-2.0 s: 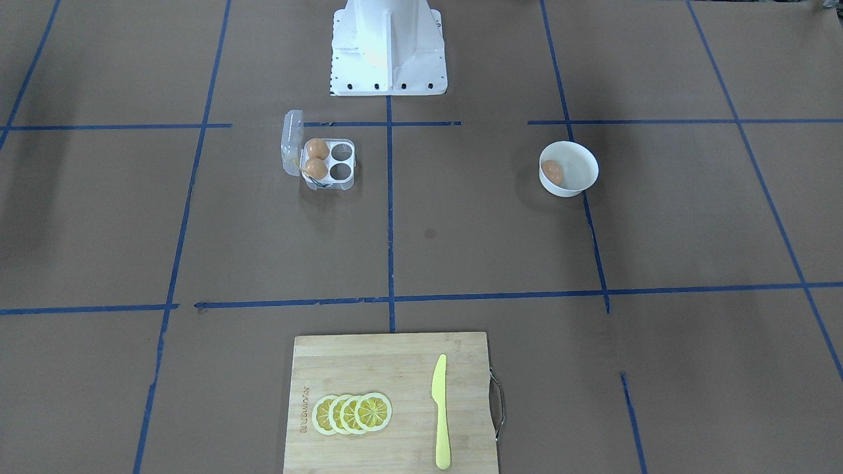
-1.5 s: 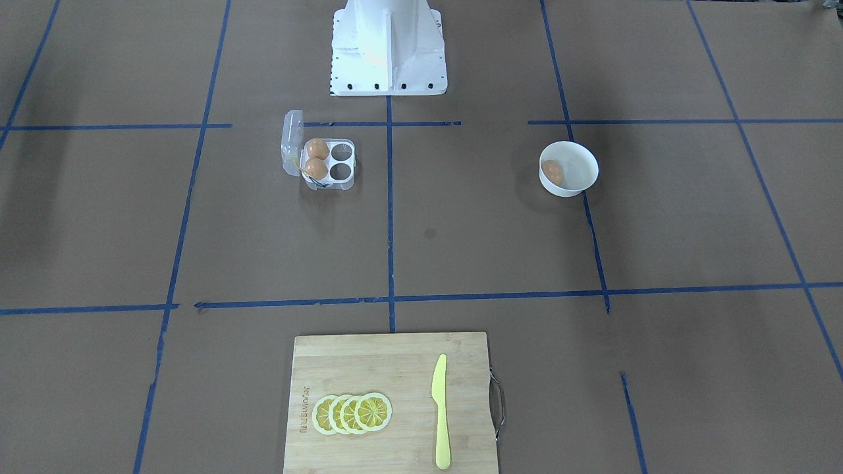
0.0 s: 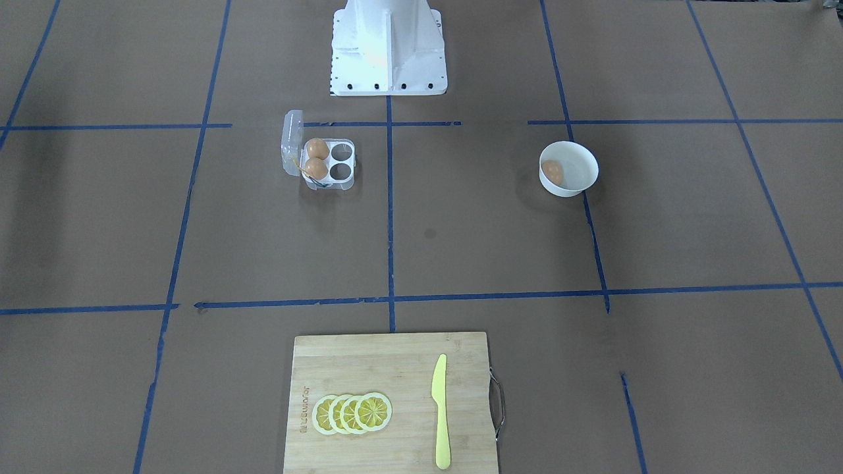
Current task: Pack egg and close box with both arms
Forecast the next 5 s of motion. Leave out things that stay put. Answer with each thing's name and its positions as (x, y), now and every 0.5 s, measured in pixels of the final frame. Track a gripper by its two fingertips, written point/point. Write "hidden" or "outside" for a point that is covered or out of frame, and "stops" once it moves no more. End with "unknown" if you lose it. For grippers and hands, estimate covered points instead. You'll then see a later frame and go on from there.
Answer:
brown egg: (553, 171) (553, 171) (553, 171) (553, 171) (553, 171) (554, 171) (557, 172) (560, 172) (559, 173) (538, 180) (517, 188)
robot's left gripper: outside (754, 220)/(704, 188) (656, 202)/(614, 187) (615, 186)/(582, 184) (592, 171)/(562, 173) (584, 170)/(555, 171) (578, 174)/(548, 176) (576, 176)/(547, 178) (568, 176)/(547, 177) (578, 180)/(555, 176) (536, 196)/(512, 186)

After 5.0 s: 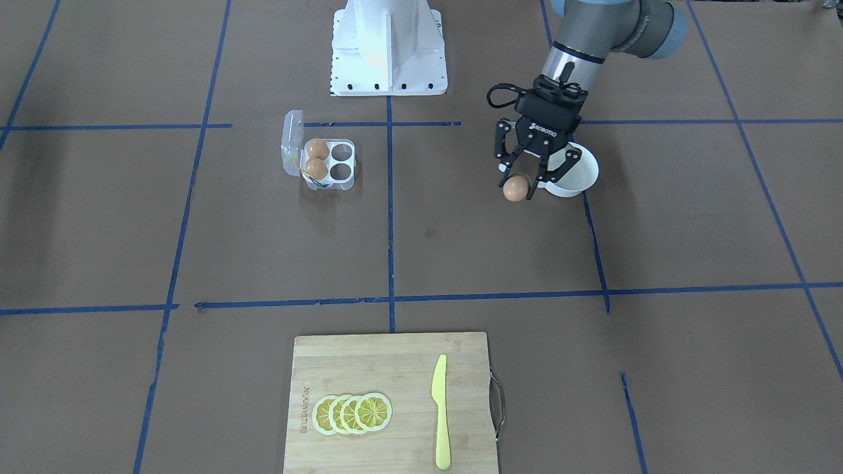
brown egg: (515, 188) (457, 182) (378, 148) (339, 136) (336, 140) (338, 145) stops
robot's left gripper: (528, 198)/(504, 187) (454, 192)/(434, 176) (378, 160)/(370, 144) (342, 151)/(337, 135) (335, 149)/(330, 132) (340, 153)/(331, 122) (352, 174)/(341, 140) (418, 203)/(394, 165) (611, 236)/(558, 207) (829, 238)/(761, 226) outside

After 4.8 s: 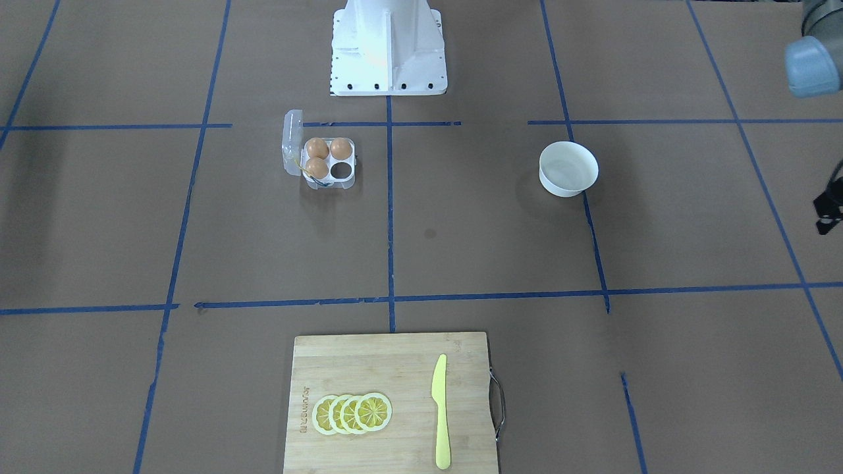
robot's right gripper: outside outside (43, 211)/(12, 215) (158, 198)/(157, 198) (285, 176)/(285, 176) (333, 159)/(333, 159) (307, 169)/(306, 169) (242, 187)/(206, 189) (89, 209)/(32, 216) outside outside

